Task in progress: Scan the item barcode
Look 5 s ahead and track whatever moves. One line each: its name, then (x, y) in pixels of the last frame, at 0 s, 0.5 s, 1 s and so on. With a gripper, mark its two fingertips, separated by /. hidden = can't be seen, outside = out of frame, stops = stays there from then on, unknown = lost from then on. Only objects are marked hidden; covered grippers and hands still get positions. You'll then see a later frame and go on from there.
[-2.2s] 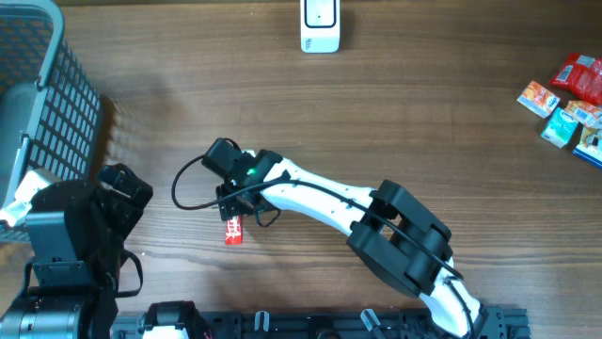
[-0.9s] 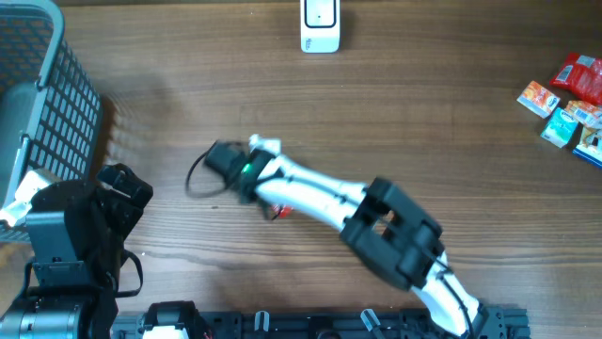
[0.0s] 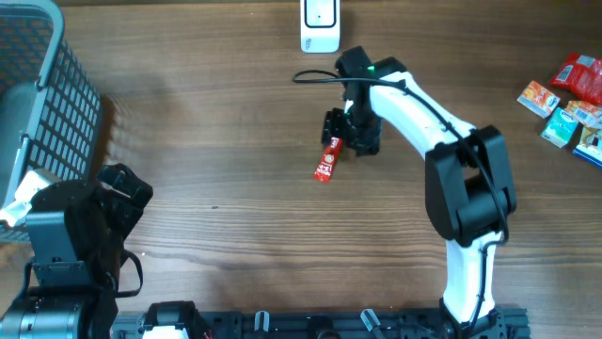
red stick sachet: (332, 151) hidden (331, 149) (317, 153) (287, 165) (291, 176) stops
robot's left gripper: (89, 219)/(124, 169) (89, 219)/(124, 169) (89, 219)/(124, 169) (89, 219)/(124, 169) (89, 219)/(124, 169) (89, 218)/(124, 169) (89, 219)/(124, 169) (89, 219)/(124, 169) (89, 218)/(124, 168) (144, 191)/(176, 150) (265, 196)/(299, 178)
robot's right gripper: (323, 147)/(352, 154) (315, 176)/(331, 181) (328, 168)/(330, 169) (307, 154)/(308, 154) (289, 186)/(290, 187) (322, 174)/(332, 187) (329, 152)/(346, 159) (290, 179)/(311, 181) (372, 128)/(410, 147) (399, 128)/(435, 151) (398, 127)/(435, 151)

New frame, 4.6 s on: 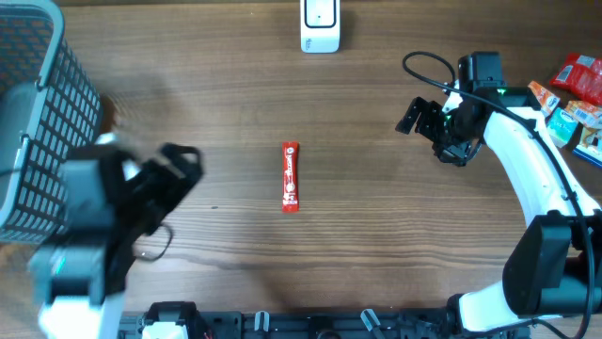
robot's left gripper: (167, 191)/(200, 153) (277, 201)/(311, 187) (289, 200)/(304, 194) (292, 189)/(304, 185) (298, 188)/(298, 188) (276, 176)/(296, 166) (219, 181)/(252, 154) (192, 188)/(222, 156) (175, 198)/(204, 163) stops
robot's right gripper: (398, 127)/(435, 150) (398, 127)/(435, 150) (398, 127)/(435, 150) (398, 127)/(434, 151) (382, 139)/(419, 159) (332, 150)/(365, 158) (294, 187)/(321, 188) (303, 200)/(331, 184) (294, 197)/(316, 178) (297, 200)/(315, 183) (298, 191)/(315, 180)

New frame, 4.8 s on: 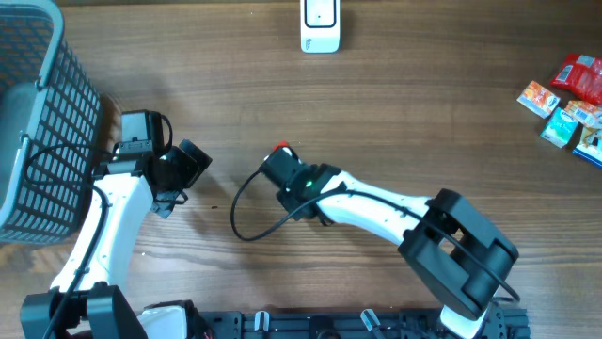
red stick sachet: (296, 173) (286, 178) (276, 184) (282, 160) (287, 142) (287, 145) (283, 146) (268, 144) (258, 148) (254, 139) (254, 153)
robot's left gripper: (175, 198)/(204, 163) (175, 198)/(204, 163) (183, 191)/(210, 158) (226, 159)/(250, 138) (248, 140)/(263, 136) (275, 128)/(291, 128) (279, 126)/(284, 125) (267, 120)/(267, 119) (239, 140)/(240, 140) (227, 145)/(228, 143) (219, 158)/(231, 129)
robot's right gripper: (293, 198)/(310, 183) (309, 183)/(310, 183) (285, 196)/(286, 196) (296, 163)/(296, 163) (294, 154)/(294, 154) (292, 156)/(292, 156) (292, 156)/(292, 156) (287, 130)/(288, 149) (303, 106)/(315, 122) (316, 128)/(347, 142) (314, 133)/(346, 146)

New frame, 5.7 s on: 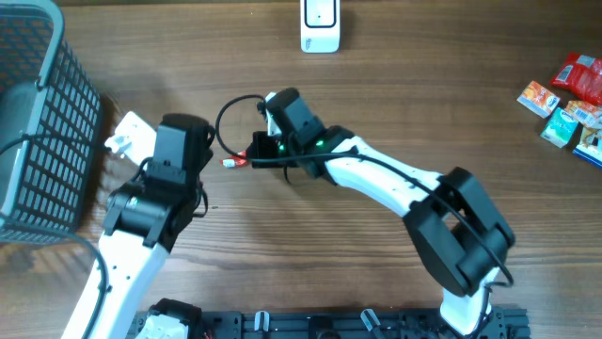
red stick sachet: (256, 153) (256, 153) (254, 152) (249, 149) stops
robot's left gripper: (168, 157)/(182, 138) (154, 191)/(190, 153) (160, 192)/(196, 154) (160, 194)/(196, 156) (160, 196)/(196, 158) (160, 196)/(196, 158) (160, 196)/(196, 158) (160, 196)/(196, 158) (199, 155)/(240, 134) (202, 150)/(241, 156) (198, 150)/(232, 159)
robot's right gripper: (248, 153)/(248, 153) (263, 143)/(263, 144) (257, 153)/(257, 153) (251, 149)/(252, 149) (238, 142)/(238, 142) (238, 149)/(238, 149) (225, 164)/(225, 164) (268, 148)/(268, 148) (321, 107)/(325, 108) (363, 116)/(366, 116) (361, 117)/(366, 117)

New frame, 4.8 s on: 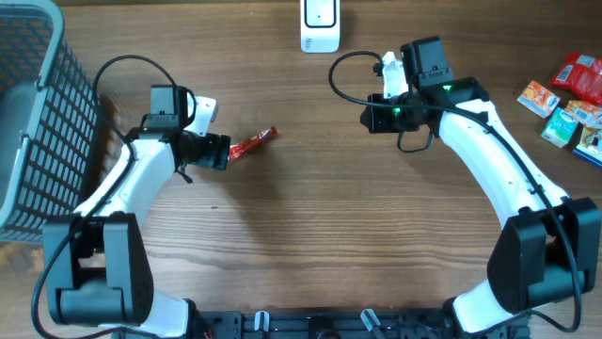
red stick sachet: (247, 146) (245, 146) (234, 130) (231, 129) (259, 98) (277, 99) (282, 100) (281, 102) (282, 111) (294, 121) (279, 187)
robot's left gripper: (191, 143)/(227, 152) (212, 149)/(234, 156) (228, 159)/(229, 160) (230, 158)/(230, 158) (263, 128)/(263, 128) (277, 126)/(277, 126) stops
robot's right gripper: (362, 119)/(366, 119) (361, 117)/(366, 116) (361, 115)/(365, 115) (361, 115)/(365, 115) (361, 116)/(363, 116) (378, 118)/(379, 118) (344, 100)/(351, 113) (269, 98)/(279, 122) (261, 107)/(267, 122) (278, 84)/(284, 108) (309, 116)/(324, 136)

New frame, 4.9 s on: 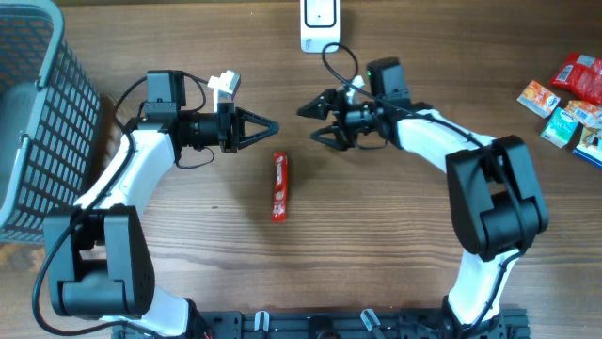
red stick sachet: (279, 186) (276, 191) (276, 191) (276, 191) (277, 194) (279, 196) (272, 184) (256, 177) (247, 171) (246, 166) (256, 155)
robot's left gripper: (277, 127)/(277, 127) (236, 113)/(236, 113) (176, 146)/(211, 126) (170, 162)/(207, 139) (171, 166)/(208, 142) (171, 166)/(208, 142) (172, 177)/(209, 152) (217, 190)/(245, 164) (244, 164)/(252, 150) (252, 161)/(257, 146) (256, 157)/(258, 143)
robot's right gripper: (301, 114)/(314, 135) (315, 139)/(337, 152) (278, 158)/(306, 155) (264, 166)/(293, 164) (279, 176)/(280, 176) (273, 188)/(274, 188) (274, 174)/(274, 174) (254, 165)/(255, 166) (244, 165)/(245, 166) (243, 159)/(244, 160) (256, 143)/(257, 144)

